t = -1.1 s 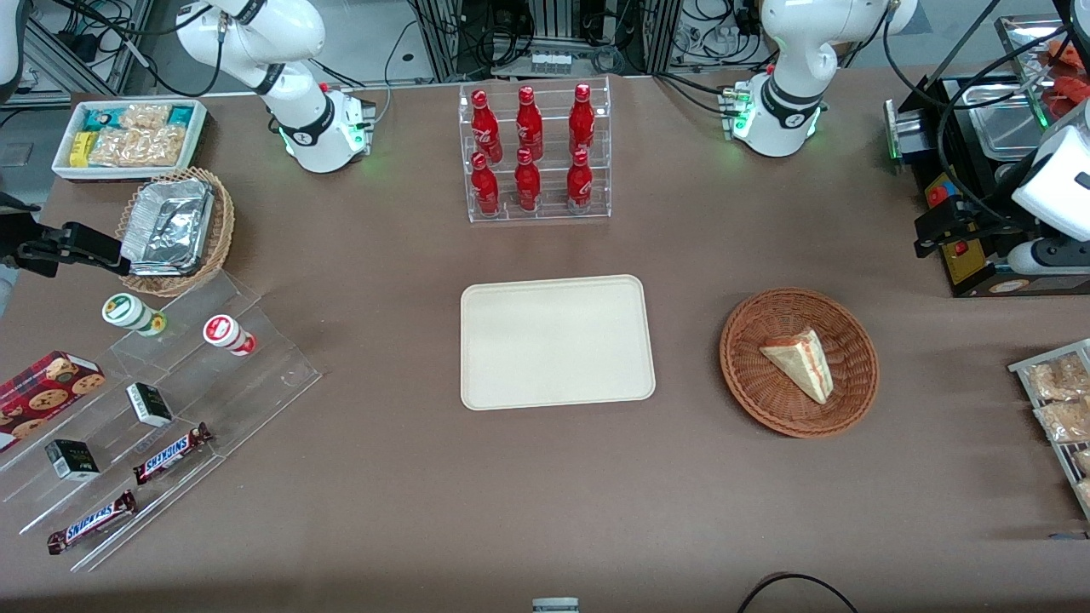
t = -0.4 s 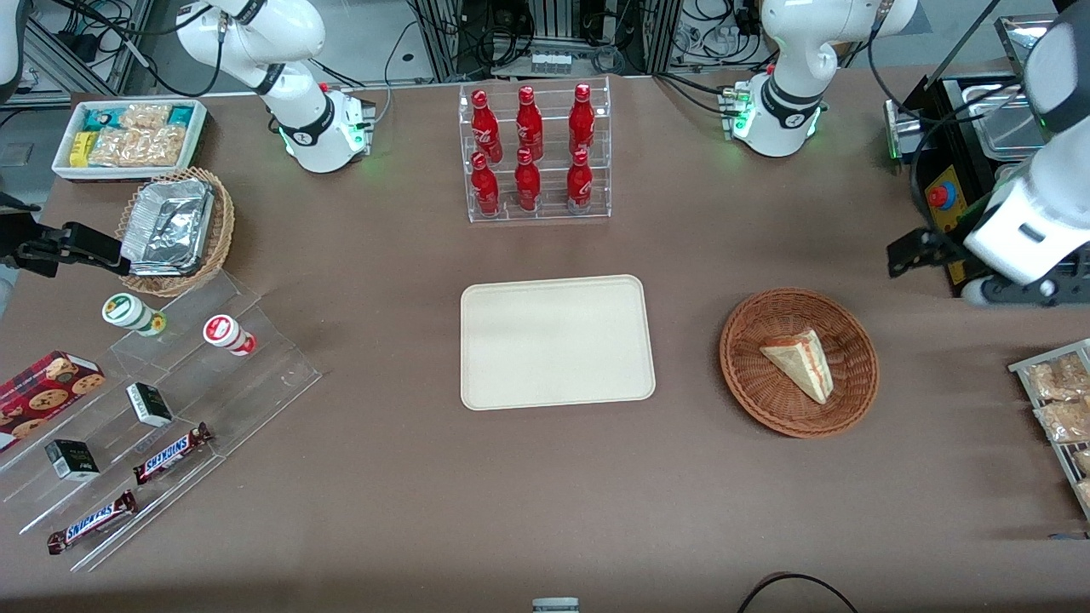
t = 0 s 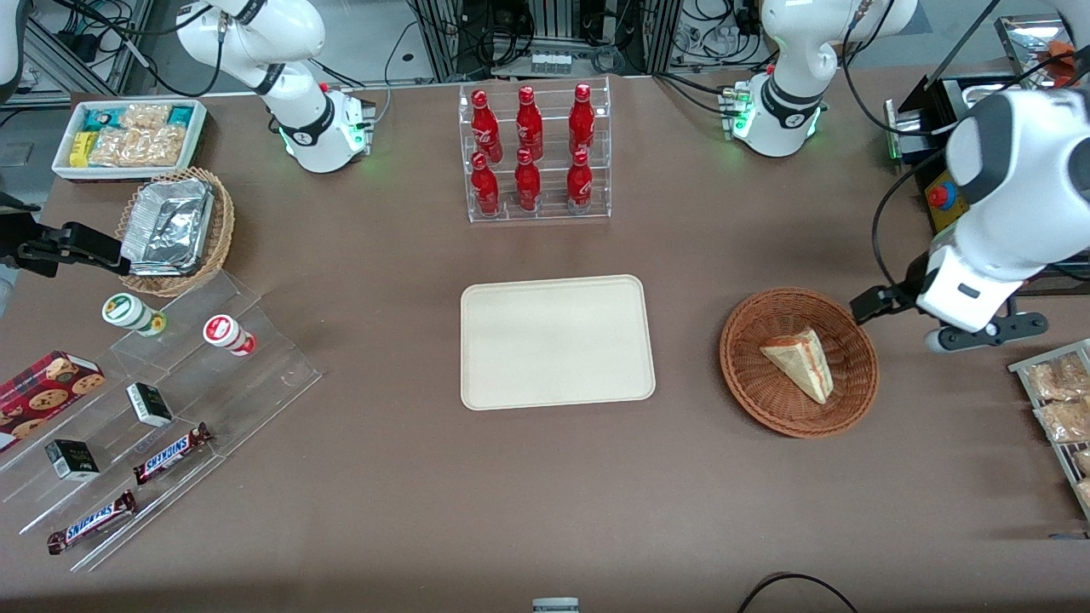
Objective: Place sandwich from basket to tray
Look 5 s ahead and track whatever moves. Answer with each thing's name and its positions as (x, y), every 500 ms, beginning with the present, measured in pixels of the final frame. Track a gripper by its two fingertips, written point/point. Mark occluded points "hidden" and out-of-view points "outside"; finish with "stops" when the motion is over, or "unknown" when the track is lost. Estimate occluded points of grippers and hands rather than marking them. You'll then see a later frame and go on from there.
triangular sandwich: (802, 363) (802, 363) (802, 363) (802, 366) (802, 369) (756, 355) (696, 337) (598, 332) (563, 337) (558, 335) (554, 333)
gripper: (858, 320)/(915, 309) (821, 346)/(861, 321) (797, 349)/(832, 325) (789, 360)/(822, 336) (791, 364)/(806, 352) (796, 343)/(805, 337) (692, 312)/(702, 309) (591, 302)/(601, 300) (557, 317)/(566, 317) (549, 316)/(557, 315) (536, 320)/(566, 319)

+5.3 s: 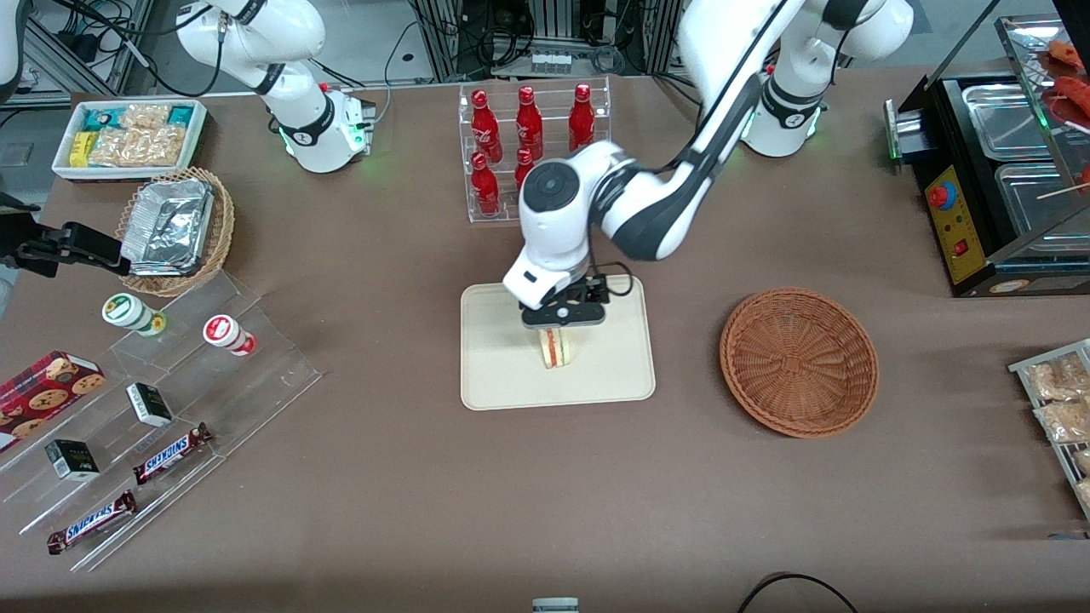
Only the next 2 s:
gripper: (542, 315)/(591, 310) (629, 303)/(686, 288) (755, 274)/(821, 263) (860, 257)/(931, 250) (902, 259)/(975, 254)

